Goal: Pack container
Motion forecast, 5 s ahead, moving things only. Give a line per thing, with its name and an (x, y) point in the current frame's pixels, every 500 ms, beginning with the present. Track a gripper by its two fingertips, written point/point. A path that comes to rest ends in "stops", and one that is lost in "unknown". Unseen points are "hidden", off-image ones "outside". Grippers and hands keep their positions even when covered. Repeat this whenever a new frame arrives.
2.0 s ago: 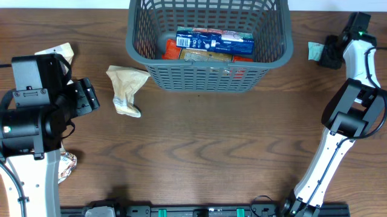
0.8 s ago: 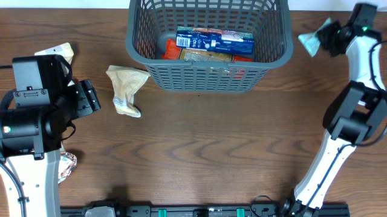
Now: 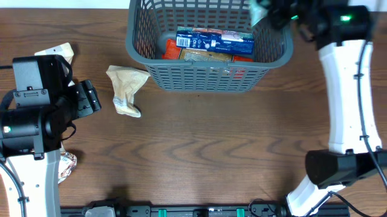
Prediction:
mint green packet: (261, 9) (213, 42) (212, 55) (211, 45) (211, 42) (211, 50) (212, 61) (216, 71) (217, 79) (217, 83) (217, 85)
robot's right gripper: (254, 1)/(254, 1) (219, 40)/(219, 37) (216, 58)/(216, 54) (216, 53)/(216, 51) (216, 34)/(216, 33) (215, 56)/(215, 55) (214, 64)/(215, 58) (215, 70)/(216, 61) (216, 78)/(217, 69) (216, 83)/(216, 74) (216, 85)/(216, 76)

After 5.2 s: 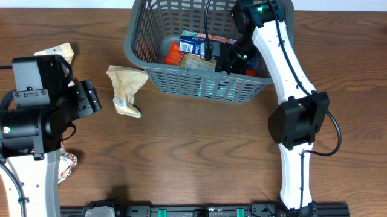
robot's left gripper: (58, 104)/(90, 94) (58, 104)/(90, 94) (58, 104)/(90, 94) (57, 101)/(89, 90) (57, 100)/(89, 89) (57, 99)/(89, 89) (57, 99)/(89, 89) (57, 99)/(89, 89) (57, 99)/(89, 89) (56, 99)/(89, 89) (60, 92)/(93, 83)
robot's right gripper: (216, 85)/(216, 77) (209, 76)/(213, 51) (230, 5)/outside outside (322, 18)/(323, 18) (305, 29)/(305, 29) (296, 18)/(296, 18) (293, 8)/(294, 8) (290, 2)/(292, 2) outside (309, 13)/(339, 21)

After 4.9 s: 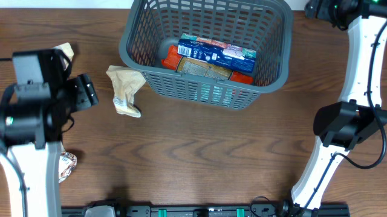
crumpled beige pouch: (126, 89) (126, 89) (128, 90) (129, 91) (119, 78) (106, 67) (92, 53) (114, 29) (177, 25) (185, 44) (182, 56)
robot's left gripper: (54, 96)/(87, 87) (84, 88)/(112, 82) (111, 98)/(135, 93) (126, 101)/(130, 100) (119, 92)/(122, 92) (97, 77)/(101, 76) (82, 67)/(86, 65) (101, 38)/(106, 38) (149, 24)/(153, 28) (173, 6)/(180, 14) (175, 31)/(181, 38)
robot's right gripper: (309, 8)/(340, 16) (307, 20)/(337, 27) (307, 21)/(337, 27) (307, 21)/(337, 27) (306, 23)/(337, 28) (306, 25)/(337, 30) stops

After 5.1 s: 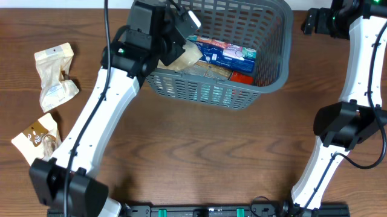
crumpled beige pouch: (181, 57) (180, 58) (179, 59) (177, 61) stops
robot's left gripper: (173, 30)/(179, 37) (159, 49)/(163, 55) (156, 58)/(160, 63) (167, 63)/(171, 69) (142, 41)/(155, 54) (91, 14)/(127, 29) outside/(43, 96) outside/(29, 126) (16, 163)/(43, 135) (17, 176)/(40, 146) (27, 165)/(48, 138)

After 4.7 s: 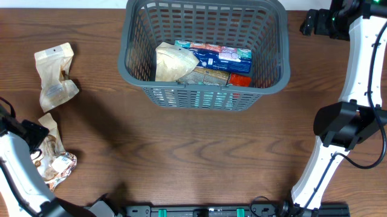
printed snack bag with brown label: (44, 154) (44, 154) (44, 154) (45, 153) (46, 153) (48, 153) (47, 118) (62, 80) (136, 28) (177, 30) (200, 61)
robot's left gripper: (15, 169)/(35, 140) (34, 158)/(58, 135) (33, 155)/(60, 137) (43, 163)/(69, 145) (46, 160)/(61, 150) (56, 157)/(56, 157) (59, 148)/(59, 147) (52, 71)/(53, 71) (125, 1)/(126, 1) (177, 28)/(177, 29) (173, 41)/(180, 58)

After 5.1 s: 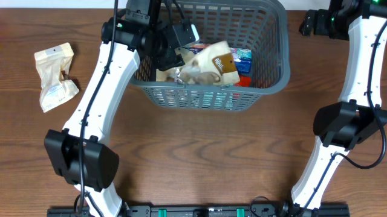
beige pouch with white label: (56, 77) hidden (56, 77) (56, 77) (56, 77) (57, 77) (58, 78) (73, 61) (97, 33) (163, 22) (210, 23)
robot's left gripper: (172, 39)/(180, 59) outside/(141, 23) outside/(45, 26) (15, 58)/(50, 50) (34, 74)/(64, 68) (39, 85)/(67, 78) (57, 86)/(68, 82) (52, 68)/(54, 67) (81, 20)/(84, 21) (172, 17)/(174, 20) (189, 31)/(190, 33)
robot's right gripper: (303, 29)/(334, 32) (303, 27)/(334, 30) (303, 28)/(334, 31) (302, 30)/(333, 34) (302, 31)/(333, 35) (302, 32)/(333, 36) (302, 32)/(333, 36) (302, 32)/(333, 36) (302, 34)/(332, 37) (301, 35)/(332, 39) (301, 37)/(332, 41)

